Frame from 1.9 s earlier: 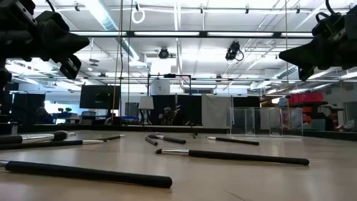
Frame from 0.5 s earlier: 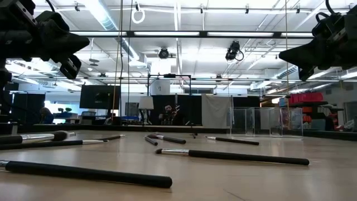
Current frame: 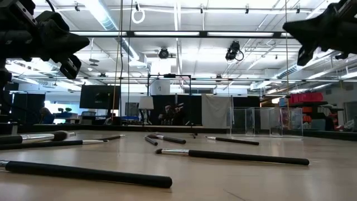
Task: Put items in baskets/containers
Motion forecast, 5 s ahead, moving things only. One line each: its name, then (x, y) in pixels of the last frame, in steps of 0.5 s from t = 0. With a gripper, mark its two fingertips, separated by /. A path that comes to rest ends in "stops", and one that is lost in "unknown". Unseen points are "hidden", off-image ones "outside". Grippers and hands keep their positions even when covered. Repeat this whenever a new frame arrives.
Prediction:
black blending makeup brush: (232, 156) (232, 156) (232, 156) (232, 156) (232, 156) (233, 153) (214, 114) (195, 74) (187, 47) (186, 27) (184, 22)
robot's left gripper: (89, 42)/(88, 41) (89, 42)/(88, 40) (89, 42)/(88, 40) (89, 42)/(88, 40) (93, 44)/(92, 43) (98, 50)/(98, 48) (100, 51)/(99, 50) (100, 62)/(99, 60) (120, 42)/(108, 29) outside outside
robot's right gripper: (284, 24)/(283, 26) outside/(284, 2) (252, 13)/(251, 15) (219, 49)/(217, 53) (219, 135)/(215, 134) (231, 183)/(227, 174) (234, 179)/(233, 178) (189, 92)/(189, 93) (172, 5)/(172, 5) (173, 0)/(173, 1) (172, 5)/(172, 6)

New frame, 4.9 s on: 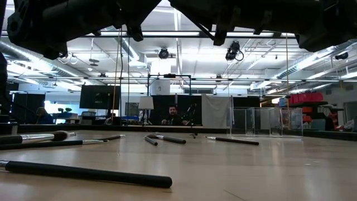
black blending makeup brush: (185, 16) (181, 46) (178, 83) (177, 86) (214, 74) (265, 70) (281, 91) (283, 111) (286, 118) stops
robot's left gripper: outside (169, 11)/(168, 10) (179, 49)/(179, 48) (179, 50)/(179, 49) (169, 50)/(165, 39) (155, 70)/(153, 62) (155, 69)/(153, 60) (155, 67)/(154, 58) (155, 68)/(154, 58) (155, 68)/(153, 57) (142, 77)/(139, 69)
robot's right gripper: (173, 2)/(173, 3) (174, 44)/(176, 47) (174, 59)/(179, 68) (162, 66)/(164, 67) (198, 63)/(198, 63) (270, 45)/(270, 45) (279, 77)/(279, 78) (277, 100)/(278, 100) (271, 96)/(280, 99) (254, 55)/(259, 60) (228, 67)/(229, 70)

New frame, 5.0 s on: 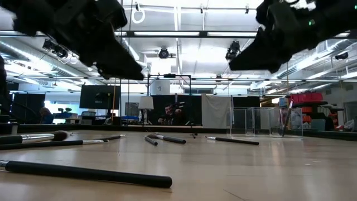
slim black makeup brush: (47, 136) (47, 136) (47, 136) (47, 136) (54, 135) (62, 135) (67, 136) (70, 137) (68, 137) stops
robot's left gripper: (142, 77)/(139, 69) (62, 85)/(66, 82) (51, 127)/(64, 124) (60, 135)/(71, 134) (59, 139)/(61, 140) (61, 139)/(62, 139) (89, 121)/(89, 121) (94, 119)/(95, 118) (82, 128)/(86, 127) (76, 141)/(80, 143) (67, 145)/(67, 145)
robot's right gripper: (228, 67)/(229, 70) (219, 72)/(220, 75) (225, 67)/(225, 70) (223, 64)/(223, 67) stops

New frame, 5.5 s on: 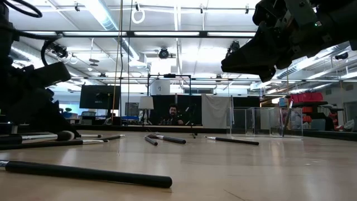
slim black makeup brush: (68, 136) (106, 91) (131, 39) (159, 28) (196, 41) (233, 55) (240, 78) (241, 104) (241, 115) stops
robot's left gripper: (76, 135)/(76, 136) (123, 94)/(124, 94) (153, 22)/(152, 21) (159, 10)/(159, 8) (159, 16)/(158, 9) (153, 58)/(153, 47) (152, 60)/(153, 50) (152, 61)/(153, 51) (152, 61)/(153, 51) (152, 61)/(153, 51) (124, 53)/(120, 43)
robot's right gripper: (222, 65)/(222, 69) (220, 77)/(219, 82) (180, 36)/(181, 49) outside/(169, 5) (171, 12)/(171, 13) (237, 30)/(237, 30) (240, 68)/(240, 68) (242, 91)/(242, 91) (240, 92)/(243, 94) (230, 73)/(234, 77) (236, 32)/(234, 38)

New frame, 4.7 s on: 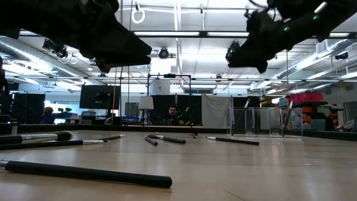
large powder brush: (27, 138) (27, 138) (25, 139) (22, 139) (20, 139) (120, 83) (165, 46) (165, 46) (197, 60) (229, 75) (261, 89)
robot's left gripper: (149, 60)/(149, 50) (98, 51)/(89, 42) (19, 117)/(16, 112) (1, 152)/outside (17, 144)/(16, 145) (128, 82)/(129, 80) (169, 47)/(170, 45) (169, 47)/(170, 43) (168, 53)/(169, 46) (163, 66)/(166, 56) (162, 66)/(166, 57)
robot's right gripper: (228, 60)/(228, 64) (236, 36)/(234, 41) (221, 54)/(220, 58) (220, 52)/(219, 56) (220, 51)/(219, 56) (223, 57)/(221, 64) (196, 45)/(195, 61) (174, 24)/(175, 36) (183, 47)/(183, 49) (253, 53)/(254, 54) (256, 79)/(257, 80)

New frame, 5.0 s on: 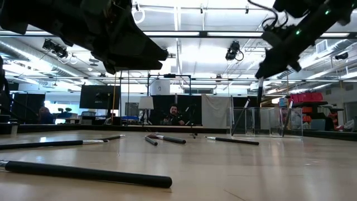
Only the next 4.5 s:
large powder brush: (261, 89) (261, 113) (259, 114) (262, 116) stops
fine-tipped black makeup brush: (106, 139) (106, 139) (106, 139) (106, 139) (106, 139) (106, 139) (106, 139) (103, 139) (98, 138) (93, 137)
robot's left gripper: (162, 66)/(166, 57) (162, 66)/(166, 57) (162, 66)/(166, 57) (162, 66)/(166, 57) (162, 66)/(166, 57) (163, 71)/(169, 61) (118, 131)/(127, 129) (108, 137)/(117, 139) (107, 149)/(108, 149) (103, 138)/(103, 139)
robot's right gripper: (256, 79)/(257, 80) (257, 101)/(258, 102) (255, 101)/(257, 103) (254, 101)/(261, 105) (247, 74)/(252, 78) (256, 42)/(250, 51) (234, 72)/(231, 80) (225, 77)/(223, 84) stops

